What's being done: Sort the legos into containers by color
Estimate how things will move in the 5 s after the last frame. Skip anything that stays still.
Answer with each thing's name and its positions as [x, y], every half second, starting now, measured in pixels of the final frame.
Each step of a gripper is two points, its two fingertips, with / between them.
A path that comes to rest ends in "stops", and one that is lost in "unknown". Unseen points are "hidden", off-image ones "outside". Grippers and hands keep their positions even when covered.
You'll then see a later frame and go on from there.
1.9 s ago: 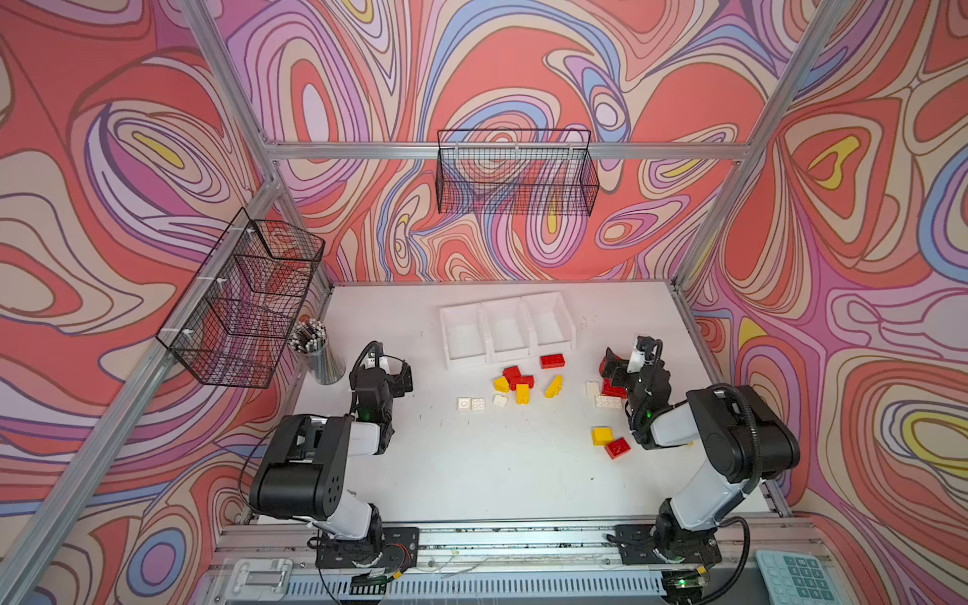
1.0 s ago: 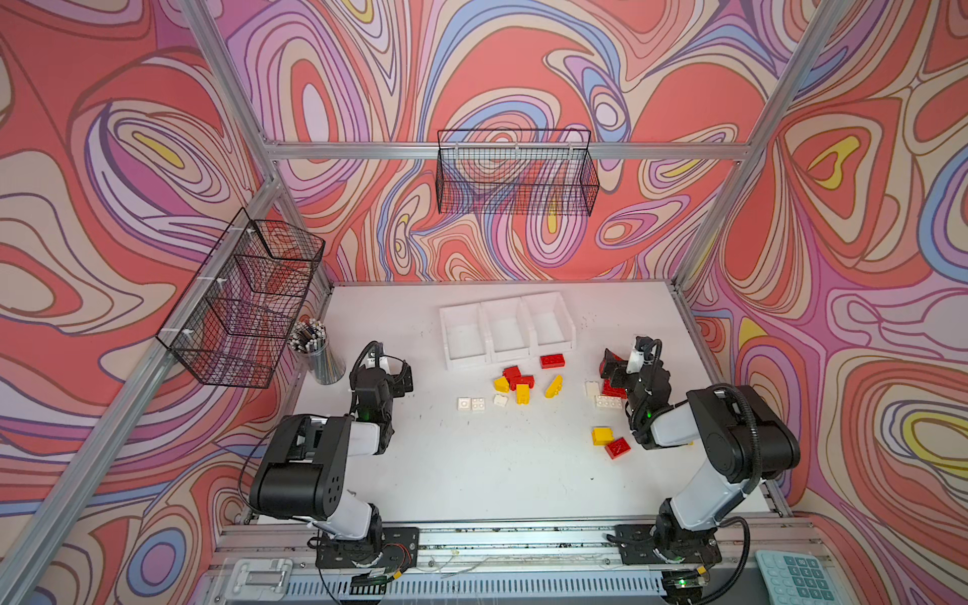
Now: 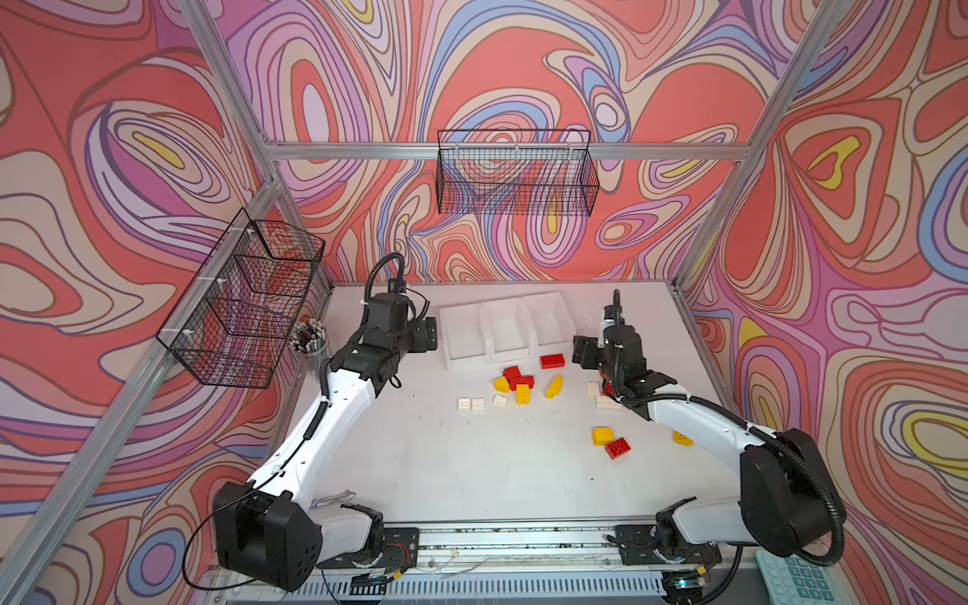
long curved yellow brick: [554, 387] hidden hidden hidden hidden hidden hidden [472, 345] stops
robot's left gripper: [393, 324]/[431, 323] [384, 356]/[426, 355] [382, 356]/[425, 355] [384, 355]/[426, 354] [384, 356]/[426, 354] [370, 355]/[414, 351] [369, 356]/[413, 351] [377, 356]/[421, 354] [418, 366]/[456, 367] [485, 378]/[519, 383] [507, 385]/[532, 386]
robot's right gripper: [577, 337]/[608, 339] [547, 376]/[572, 373] [544, 379]/[572, 378] [558, 387]/[571, 387] [556, 383]/[562, 382] [511, 322]/[517, 321] [464, 330]/[469, 328] [457, 327]/[472, 323] [530, 316]/[547, 318] [587, 358]/[607, 364] [598, 370]/[618, 377]

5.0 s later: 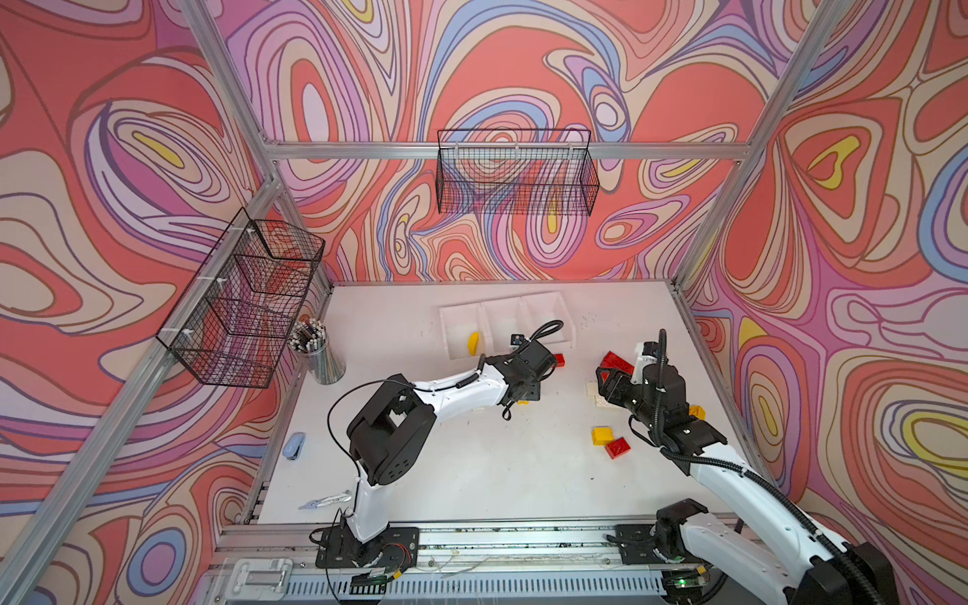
rectangular yellow brick: [522, 395] hidden hidden hidden hidden [458, 345] stops
robot's left gripper: [506, 384]/[531, 385] [516, 389]/[534, 390] [521, 388]/[529, 389] [509, 343]/[519, 343] [469, 319]/[478, 317] [457, 320]/[479, 317] [436, 307]/[471, 303] [407, 358]/[445, 356] stops
robot's right gripper: [598, 369]/[618, 377] [598, 373]/[618, 380] [597, 373]/[617, 380] [591, 377]/[610, 383] [585, 376]/[603, 382] [585, 377]/[603, 382] [604, 379]/[624, 386] [598, 414]/[621, 421] [581, 425]/[605, 430] [580, 436]/[604, 439] [572, 422]/[587, 424]

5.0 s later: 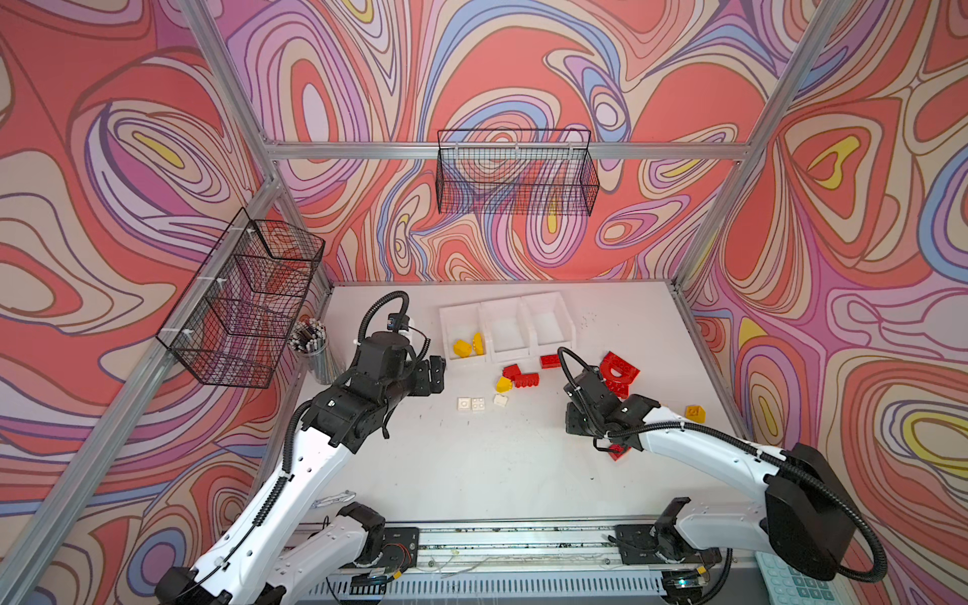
robot's left gripper: [405, 362]/[443, 362] [391, 376]/[433, 378] [386, 401]/[429, 404] [389, 401]/[431, 405] [412, 402]/[450, 406] [449, 385]/[483, 391] [479, 381]/[510, 387] [491, 378]/[517, 384] [493, 384]/[513, 390] [500, 378]/[515, 381] [497, 383]/[518, 390]
robot's right gripper: [569, 417]/[585, 419] [499, 339]/[513, 338] [463, 324]/[477, 322] [454, 317]/[475, 315] [489, 320]/[511, 319] [559, 342]/[585, 343] [578, 380]/[606, 384] [576, 386]/[603, 389] stops

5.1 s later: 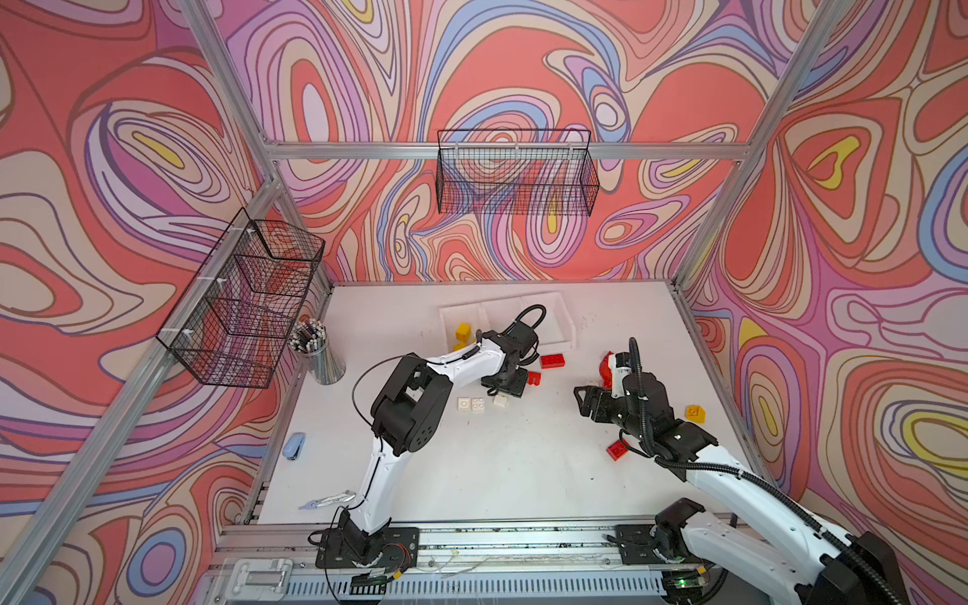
robot's left gripper: [497, 385]/[517, 391] [501, 385]/[511, 388] [496, 360]/[506, 362] [466, 317]/[477, 318] [451, 319]/[478, 321] [412, 343]/[445, 345] [413, 393]/[444, 396] [421, 396]/[452, 403] [432, 401]/[462, 407] stops
robot's right gripper: [576, 389]/[603, 392] [576, 389]/[603, 392] [575, 390]/[602, 393] [575, 390]/[601, 393] [575, 390]/[602, 393] [592, 358]/[621, 368] [671, 363]/[697, 387] [707, 394]/[730, 425] [698, 392]/[716, 423] [679, 384]/[699, 409] [670, 382]/[693, 402]

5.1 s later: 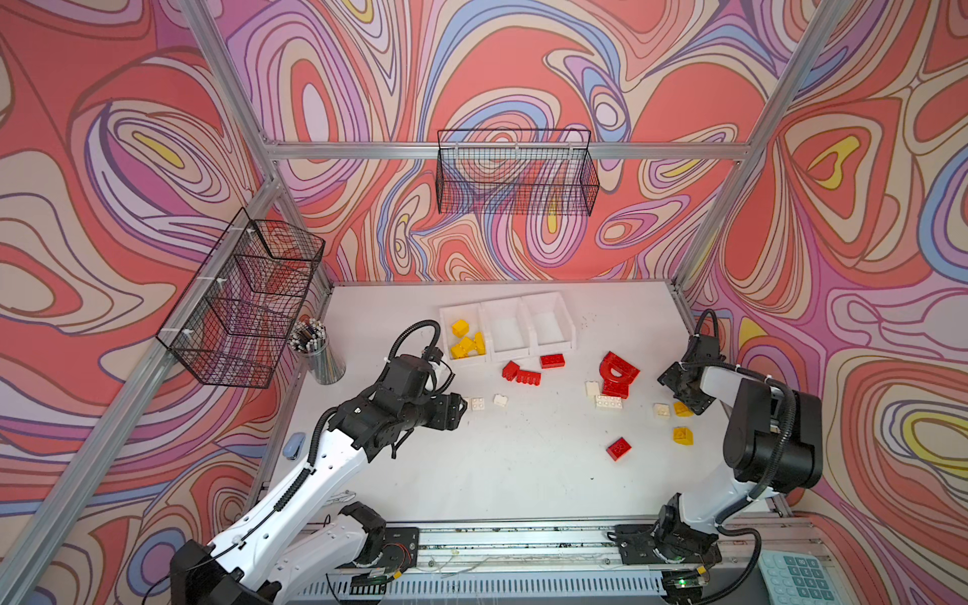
small yellow brick: [684, 408] [678, 410] hidden hidden hidden hidden [665, 401] [656, 383] [643, 360] hidden [454, 337]
robot's left gripper: [436, 400]/[465, 406] [437, 400]/[465, 405] [437, 399]/[465, 405] [434, 397]/[463, 404] [434, 397]/[462, 404] [438, 400]/[466, 407] [441, 407]/[469, 418] [438, 406]/[467, 416] [430, 403]/[461, 413] [415, 409]/[446, 418] [420, 412]/[453, 424]
robot's right gripper: [668, 382]/[691, 402] [660, 394]/[686, 414] [655, 404]/[678, 421] [641, 404]/[661, 418] [642, 397]/[662, 410] [649, 398]/[678, 414] [655, 392]/[677, 404] [662, 393]/[671, 398] [579, 309]/[588, 311] [467, 326]/[476, 326] [454, 316]/[476, 318]

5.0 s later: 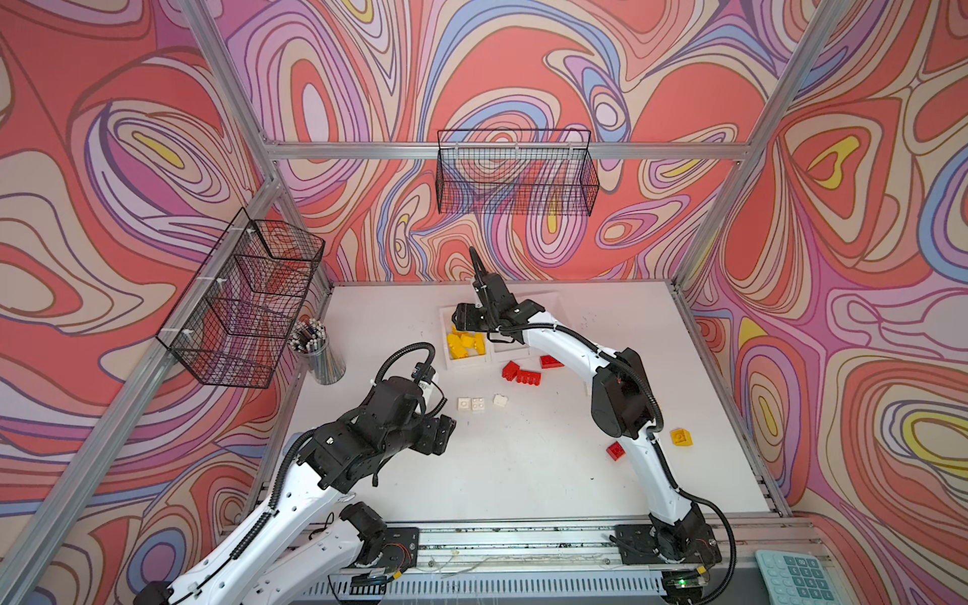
robot's left gripper: [420, 412]/[453, 424] [480, 390]/[507, 408] [614, 377]/[633, 404] [674, 394]/[690, 426] [680, 418]/[698, 452] [678, 421]/[692, 445] [681, 428]/[688, 443] [680, 415]/[685, 423] [603, 376]/[610, 384] [505, 357]/[514, 360] [467, 332]/[476, 333]
robot's right gripper: [454, 316]/[476, 318] [562, 245]/[584, 256] [578, 238]/[598, 248] [512, 282]/[535, 282] [512, 294]/[535, 292] [513, 296]/[536, 294] [515, 296]/[538, 294] [519, 297]/[544, 295] [551, 269]/[581, 270] [601, 289]/[627, 301] [587, 338]/[611, 348]

